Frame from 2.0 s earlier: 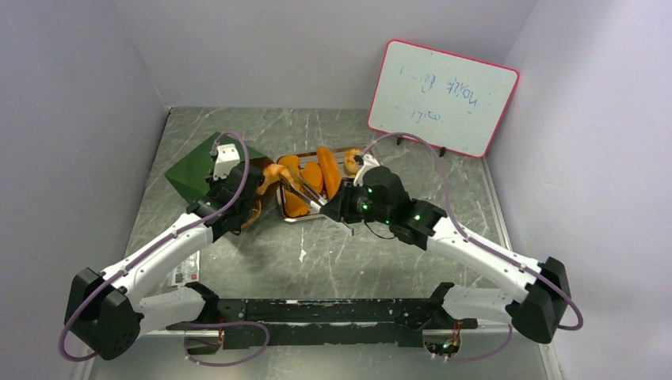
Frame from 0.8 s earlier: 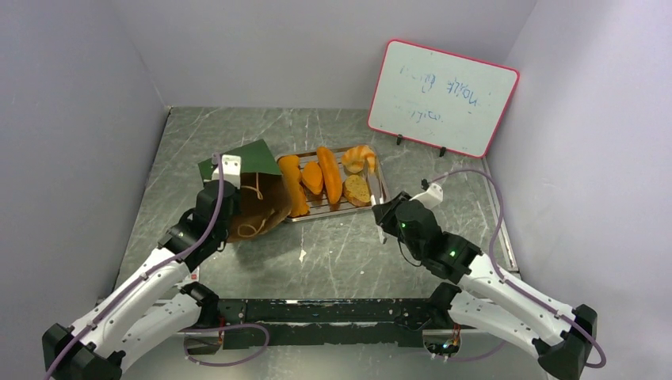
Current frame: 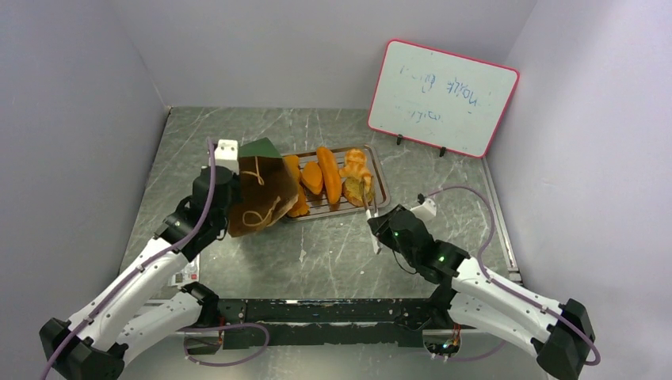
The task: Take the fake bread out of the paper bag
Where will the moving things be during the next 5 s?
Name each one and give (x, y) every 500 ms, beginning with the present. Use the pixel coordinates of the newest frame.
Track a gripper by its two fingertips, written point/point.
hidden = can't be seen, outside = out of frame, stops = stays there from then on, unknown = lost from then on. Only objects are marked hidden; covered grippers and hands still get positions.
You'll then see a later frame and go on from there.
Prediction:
green paper bag: (259, 187) (260, 170) (251, 163) (244, 157) (242, 161) (242, 169) (239, 171) (234, 176) (227, 172) (226, 171) (236, 170)
metal tongs: (371, 215) (362, 219) (359, 229) stops
robot's left gripper: (230, 175)/(233, 175) (230, 160)/(232, 160) (225, 163)/(227, 162) (223, 166)/(224, 164) (227, 177)/(228, 175) (225, 185)/(226, 183) (223, 186)/(225, 184) (221, 195)/(228, 183) (205, 181)/(227, 156) (187, 170)/(210, 150) (171, 183)/(192, 163)
robot's right gripper: (371, 220)/(376, 224) (364, 221)/(374, 229) (366, 213)/(379, 222) (359, 211)/(374, 218) (324, 196)/(341, 198) (284, 186)/(302, 184) (265, 190)/(282, 187) (267, 186)/(268, 186) (257, 181)/(258, 181) (256, 180)/(258, 180) (266, 177)/(267, 177)

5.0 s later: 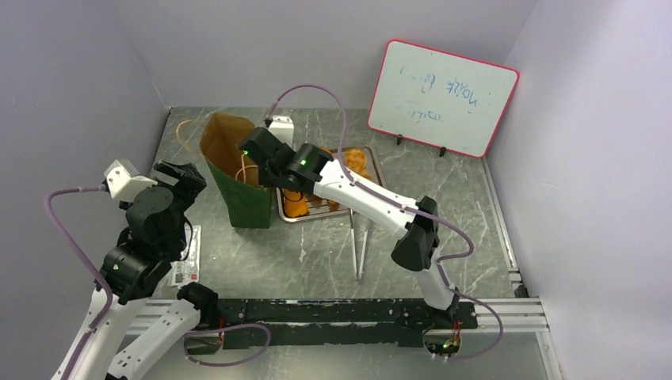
robot's left gripper: (170, 184)/(190, 164) (168, 190)/(189, 169) (173, 195)/(193, 174) (174, 200)/(193, 179) (177, 205)/(196, 184) (177, 205)/(196, 184) (177, 204)/(196, 182) (166, 193)/(186, 170) (142, 152)/(172, 129) (88, 103)/(118, 75) (108, 167)/(128, 144)
robot's right gripper: (266, 177)/(268, 177) (270, 173)/(271, 173) (272, 166)/(275, 166) (265, 167)/(277, 166) (260, 164)/(274, 163) (255, 160)/(271, 159) (268, 158)/(285, 156) (303, 151)/(322, 151) (399, 154)/(426, 162) (428, 146)/(457, 161) (429, 152)/(456, 168)

